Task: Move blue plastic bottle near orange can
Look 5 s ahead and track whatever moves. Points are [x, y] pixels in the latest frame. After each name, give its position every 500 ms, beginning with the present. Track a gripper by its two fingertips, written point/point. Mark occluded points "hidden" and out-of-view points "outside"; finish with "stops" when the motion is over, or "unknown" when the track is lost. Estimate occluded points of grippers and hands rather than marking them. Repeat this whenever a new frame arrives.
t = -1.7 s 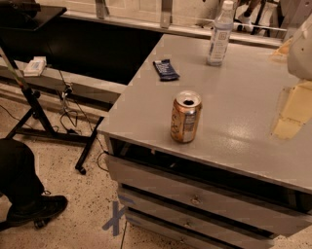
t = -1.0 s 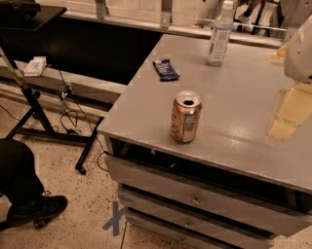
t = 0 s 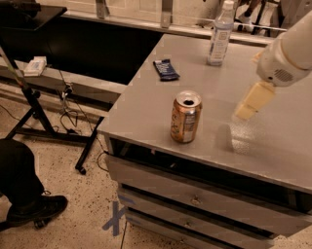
clear blue plastic bottle: [220, 35] [220, 35] [220, 35] [220, 35] [220, 35] [220, 35] [220, 35] [221, 35] [223, 35] [224, 36] [221, 44]
robot gripper with yellow fingers: [237, 119]/[253, 59] [227, 101]/[252, 50] [225, 91]/[255, 45] [226, 84]/[259, 43] [219, 78]/[255, 42] [211, 67]/[251, 35] [207, 50]/[249, 24] [205, 39]/[244, 19] [210, 35]/[233, 24] [214, 36]/[224, 29] [212, 42]/[221, 36]

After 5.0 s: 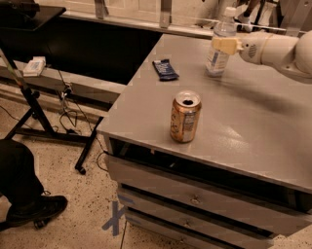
clear blue plastic bottle: [221, 44] [220, 44] [219, 44] [218, 43] [217, 39] [219, 27] [220, 16] [239, 16] [247, 20] [245, 24] [246, 38]
robot gripper with yellow fingers: [212, 42]/[221, 36] [211, 43]/[220, 36] [210, 43]/[219, 36] [209, 42]/[217, 35] [207, 39]/[215, 32] [209, 29]/[217, 20] [211, 18]/[219, 9] [229, 18]/[237, 8] [237, 22]/[244, 13] [235, 26]/[243, 16] [239, 40]/[245, 29]

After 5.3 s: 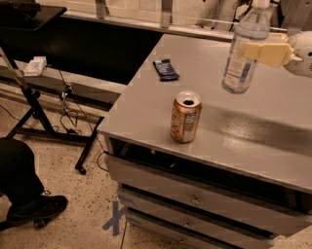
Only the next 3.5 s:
clear blue plastic bottle: [247, 48] [240, 65] [232, 84] [225, 95] [219, 99] [214, 104] [214, 108] [219, 111]
robot gripper with yellow fingers: [241, 50]/[246, 38] [234, 70]/[239, 56] [227, 90]/[231, 74] [221, 103]/[225, 84] [215, 108]/[218, 88] [211, 112]/[214, 91] [210, 117]/[214, 94] [221, 131]/[209, 88]

